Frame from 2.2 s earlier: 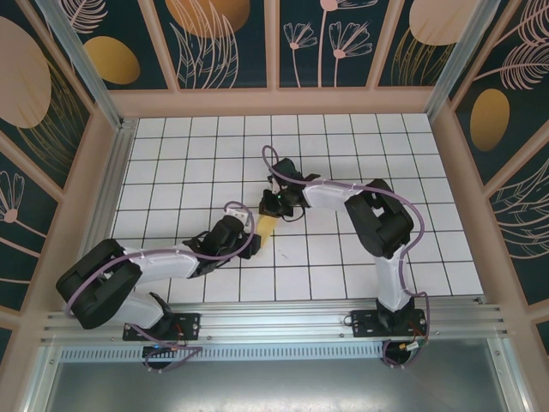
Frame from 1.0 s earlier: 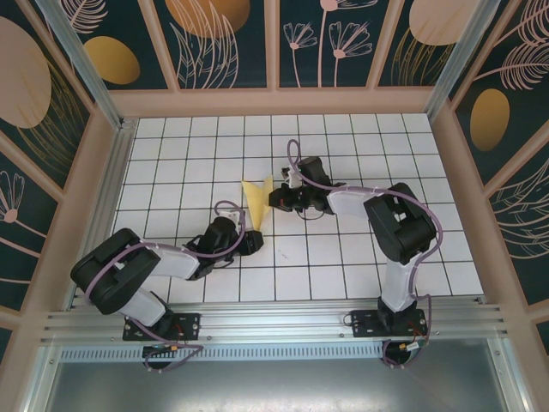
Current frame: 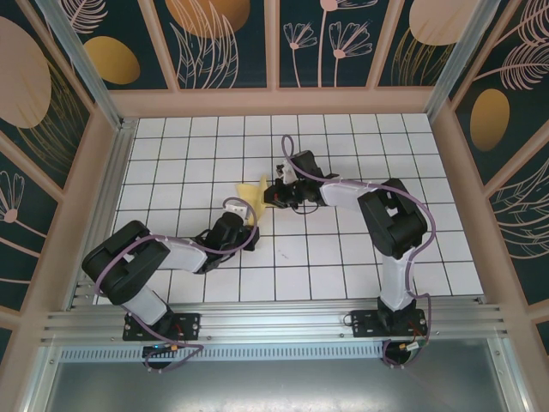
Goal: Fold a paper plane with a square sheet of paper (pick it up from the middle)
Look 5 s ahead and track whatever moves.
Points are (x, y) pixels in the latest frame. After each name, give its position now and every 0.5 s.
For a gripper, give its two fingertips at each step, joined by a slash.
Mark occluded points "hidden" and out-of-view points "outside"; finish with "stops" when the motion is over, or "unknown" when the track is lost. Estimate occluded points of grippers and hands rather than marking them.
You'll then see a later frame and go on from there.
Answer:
yellow paper plane: (252, 199) (258, 208) (262, 214) (264, 214) (265, 214) stops
robot's left gripper: (253, 229)/(257, 230) (256, 240)/(256, 240) (255, 241)/(256, 242) (252, 237)/(262, 238) (260, 221)/(263, 221) (265, 227)/(266, 227) (268, 227)/(269, 227) (270, 227)/(272, 227) (256, 219)/(261, 217) (265, 222)/(268, 221) (269, 222)/(272, 221)
robot's right gripper: (263, 201)/(263, 201) (261, 209)/(261, 209) (263, 214)/(263, 214) (265, 211)/(266, 211) (266, 211)/(266, 211) (266, 211)/(266, 211) (267, 212)/(267, 212) (267, 212)/(267, 212) stops

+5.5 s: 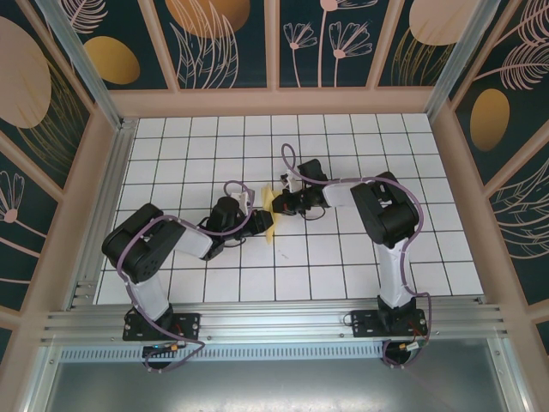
robot's left gripper: (271, 219)/(274, 218) (270, 223)/(273, 222) (272, 223)/(275, 222) (272, 222)/(273, 222) (272, 221)/(272, 221) (266, 211)/(269, 210) (269, 197)/(270, 196) (265, 196)/(267, 195) (264, 194)/(267, 193) (260, 182)/(264, 180) (259, 182)/(263, 180)
robot's right gripper: (271, 211)/(271, 211) (271, 211)/(271, 211) (271, 210)/(271, 211) (277, 196)/(280, 196) (274, 209)/(274, 209) stops

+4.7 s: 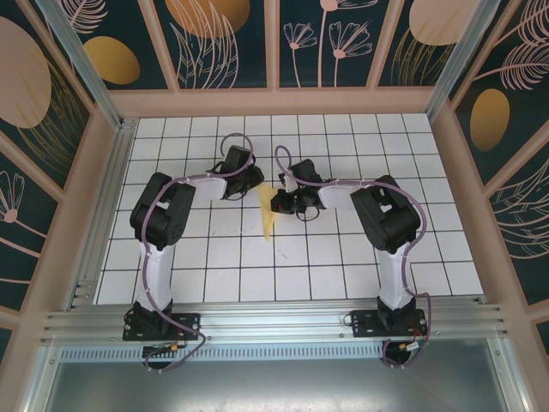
robot's left gripper: (255, 179)/(259, 177) (265, 186)/(268, 184) (263, 192)/(265, 191) stops
robot's right gripper: (272, 210)/(272, 210) (273, 210)/(273, 210) (277, 210)/(277, 210) (267, 230)/(275, 229) (269, 232)/(276, 231) (267, 231)/(274, 229) (271, 229)/(271, 229) (275, 230)/(275, 230) (272, 227)/(277, 227) (266, 226)/(267, 226) (270, 228)/(271, 228)

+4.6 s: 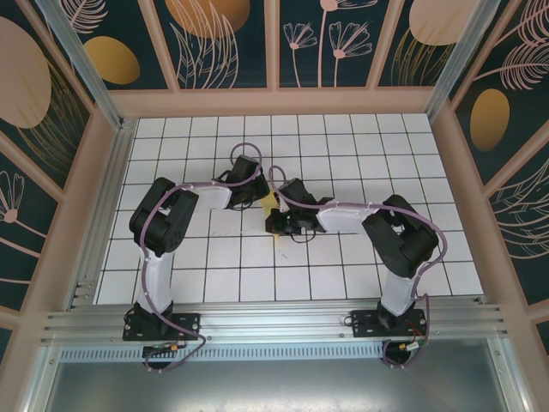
robot's left gripper: (264, 190)/(264, 190) (264, 190)/(265, 190) (264, 190)/(265, 189) (264, 189)/(265, 189) (264, 189)/(265, 189) (265, 195)/(267, 194) (257, 191)/(260, 190) (268, 205)/(268, 205) (270, 203)/(270, 202) (265, 194)/(267, 193) (231, 169)/(239, 166)
robot's right gripper: (267, 228)/(268, 228) (271, 229)/(271, 229) (273, 233)/(273, 233) (270, 225)/(271, 225) (268, 221)/(268, 221) (268, 222)/(268, 222) (268, 222)/(268, 222) (268, 222)/(268, 222) (268, 222)/(268, 222) (268, 222)/(268, 222) (271, 196)/(281, 200)

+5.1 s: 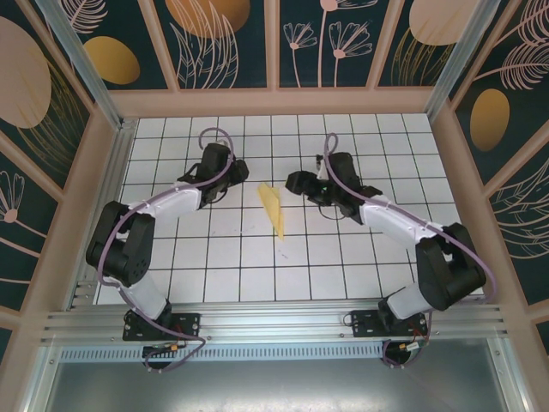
yellow paper plane: (272, 206) (273, 207) (275, 208) (280, 210) (280, 212) stops
robot's left gripper: (232, 172)/(242, 168) (266, 204)/(283, 203) (268, 209)/(271, 209) (270, 211)/(270, 211) (274, 215)/(274, 215) (272, 218)/(272, 218) (272, 218)/(272, 218) (271, 218)/(271, 218) (270, 218)/(270, 218) (270, 218)/(271, 217) (259, 209)/(266, 205)
robot's right gripper: (287, 184)/(302, 190) (318, 200)/(337, 213) (319, 199)/(338, 213) (309, 205)/(326, 215) (287, 216)/(296, 220) (284, 203)/(293, 206) (284, 209)/(292, 212) (286, 213)/(287, 214) (297, 221)/(298, 222) (290, 210)/(303, 215) (278, 214)/(293, 217)

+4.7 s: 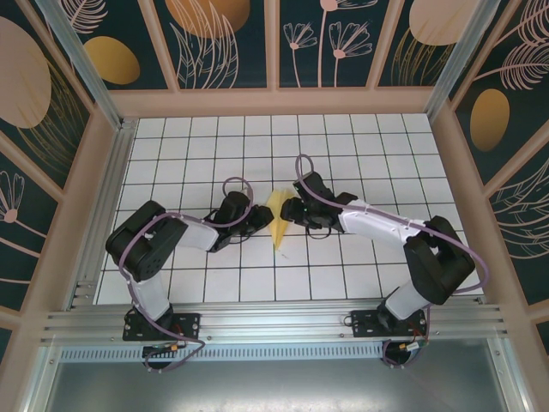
yellow paper plane: (279, 214) (279, 215) (278, 214) (277, 213) (283, 206) (295, 191) (302, 182) stops
robot's left gripper: (269, 217)/(272, 215) (250, 211)/(258, 206) (242, 213)/(251, 208) (240, 214)/(249, 208) (240, 214)/(249, 209) (238, 215)/(248, 210) (215, 206)/(231, 197) (152, 199)/(179, 182) (134, 214)/(165, 202) (144, 193)/(175, 187) (141, 191)/(172, 184)
robot's right gripper: (286, 213)/(300, 217) (277, 220)/(291, 223) (275, 221)/(286, 223) (277, 222)/(286, 224) (282, 216)/(283, 216) (306, 194)/(308, 194) (311, 155)/(334, 158) (382, 176)/(411, 192) (386, 191)/(415, 203) (380, 184)/(409, 193) (376, 183)/(406, 190)

